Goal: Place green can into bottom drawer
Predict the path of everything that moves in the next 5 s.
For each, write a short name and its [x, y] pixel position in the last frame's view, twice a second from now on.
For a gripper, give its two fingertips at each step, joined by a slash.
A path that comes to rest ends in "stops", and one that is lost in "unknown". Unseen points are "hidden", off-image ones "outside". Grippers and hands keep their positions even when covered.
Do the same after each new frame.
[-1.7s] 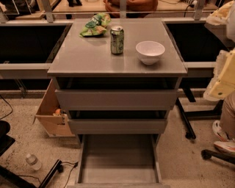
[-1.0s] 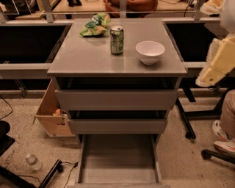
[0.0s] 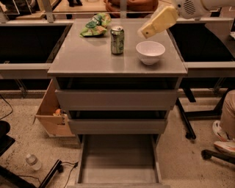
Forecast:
green soda can: [117, 40] [117, 40] [117, 40] [117, 40] [117, 40] [117, 40] [117, 40] [117, 40] [118, 39] [118, 39] [119, 35]
robot gripper: [140, 34]/[164, 0] [134, 30]/[157, 2] [128, 27]/[149, 4] [121, 26]/[141, 8] [111, 30]/[133, 15] [102, 34]/[126, 20] [97, 37]/[121, 22] [99, 39]/[120, 24] [106, 37]/[120, 27] [109, 35]/[119, 28] [109, 31]/[119, 24]

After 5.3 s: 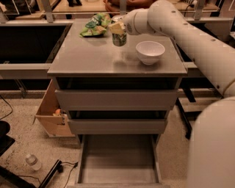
green soda can: [119, 31] [122, 30] [130, 40] [136, 54] [140, 68] [138, 82] [137, 106] [133, 120] [131, 128] [129, 129] [128, 131]
robot gripper: [109, 27]/[119, 19] [111, 26]/[124, 17] [119, 37]/[135, 25] [125, 52]/[143, 38] [129, 66]/[146, 52] [127, 81]/[143, 66] [124, 105]/[140, 90] [123, 120]/[136, 106] [122, 127]/[133, 116] [121, 128]/[132, 117] [119, 130]/[130, 120]

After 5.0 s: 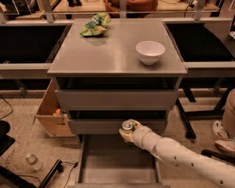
green soda can: [128, 131] [128, 140] [126, 147] [123, 150] [121, 153] [121, 155] [122, 158] [122, 158] [122, 159] [122, 161] [123, 163]
robot gripper: [119, 130]/[130, 120] [120, 139]/[130, 129] [119, 146]/[129, 136] [116, 150]/[125, 140] [115, 153]/[123, 143] [115, 156]/[123, 146] [116, 158]/[124, 148] [115, 158]/[124, 148] [114, 159]/[124, 147] [113, 162]/[126, 146] [112, 167]/[131, 144]

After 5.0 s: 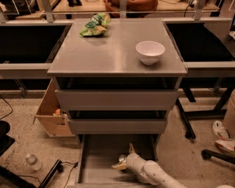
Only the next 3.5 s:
robot gripper: [112, 167]/[131, 144] [114, 168]/[133, 144] [116, 171]/[137, 146] [109, 171]/[132, 143] [99, 177]/[120, 142] [88, 185]/[104, 142] [84, 187]/[99, 142] [96, 173]/[109, 130]

